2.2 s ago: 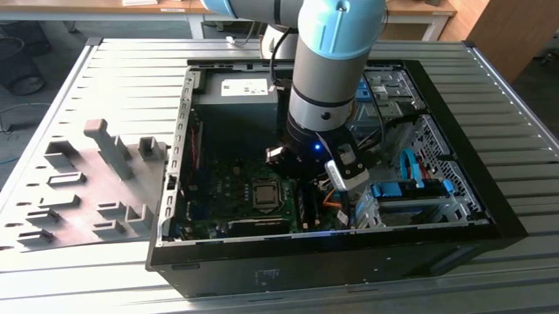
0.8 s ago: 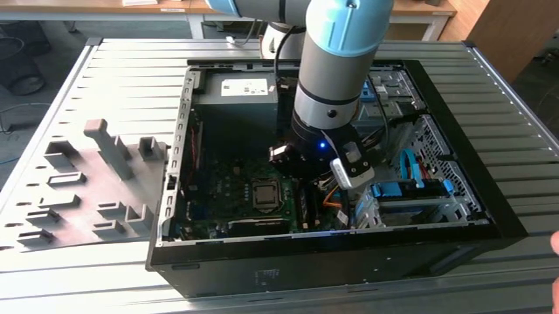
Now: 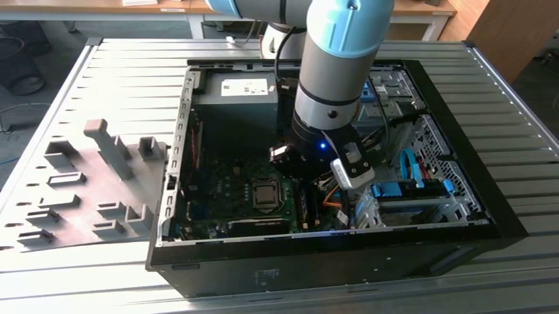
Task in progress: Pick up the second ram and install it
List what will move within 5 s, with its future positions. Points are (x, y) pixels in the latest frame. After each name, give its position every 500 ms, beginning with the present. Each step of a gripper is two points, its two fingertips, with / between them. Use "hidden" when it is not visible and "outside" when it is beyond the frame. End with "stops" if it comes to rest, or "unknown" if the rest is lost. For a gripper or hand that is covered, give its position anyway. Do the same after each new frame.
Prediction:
gripper: (315, 193)/(312, 193) (315, 193)/(313, 193) (315, 193)/(313, 193) (314, 194)/(312, 194) (314, 195)/(312, 195) (315, 195)/(312, 195) (316, 195)/(310, 194) (318, 189)/(312, 188) (318, 182)/(316, 181) (319, 175)/(318, 175) (320, 175)/(319, 175)

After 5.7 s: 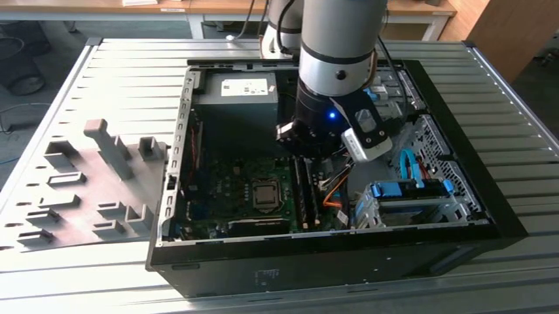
gripper: (326, 176)/(325, 176) (324, 170)/(324, 170) (323, 171)/(323, 171) (322, 173)/(322, 173) (322, 173)/(322, 173) (322, 173)/(322, 173) (320, 172)/(319, 172) (315, 172)/(314, 172) (313, 168)/(312, 168) stops

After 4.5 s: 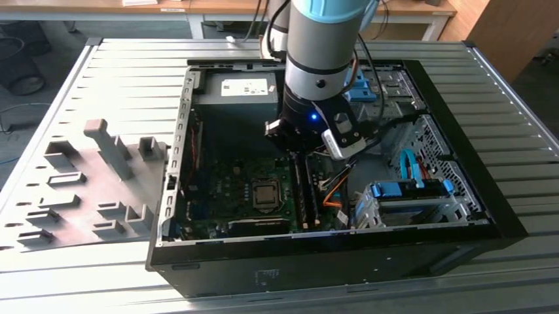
gripper: (311, 167)/(311, 167) (310, 169)/(310, 169) (310, 170)/(310, 170) (310, 170)/(309, 170) (309, 171)/(309, 171) (309, 170)/(309, 170) (310, 167)/(310, 167) (311, 173)/(311, 173) (312, 182)/(312, 182) (313, 191)/(313, 191) (314, 199)/(314, 199)

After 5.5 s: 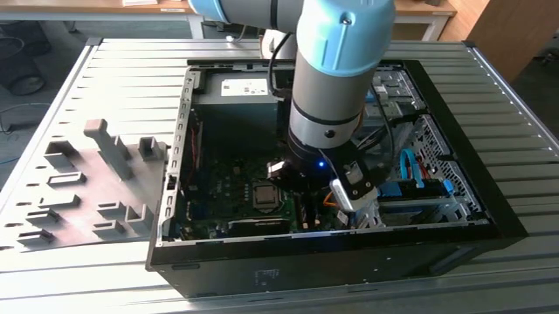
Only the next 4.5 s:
gripper: (314, 206)/(314, 206) (314, 209)/(314, 209) (314, 210)/(314, 210) (315, 207)/(315, 207) (315, 198)/(314, 198) (313, 187)/(312, 187) (312, 183)/(312, 183) (314, 178)/(313, 178) (315, 172)/(315, 172) (315, 171)/(315, 171)

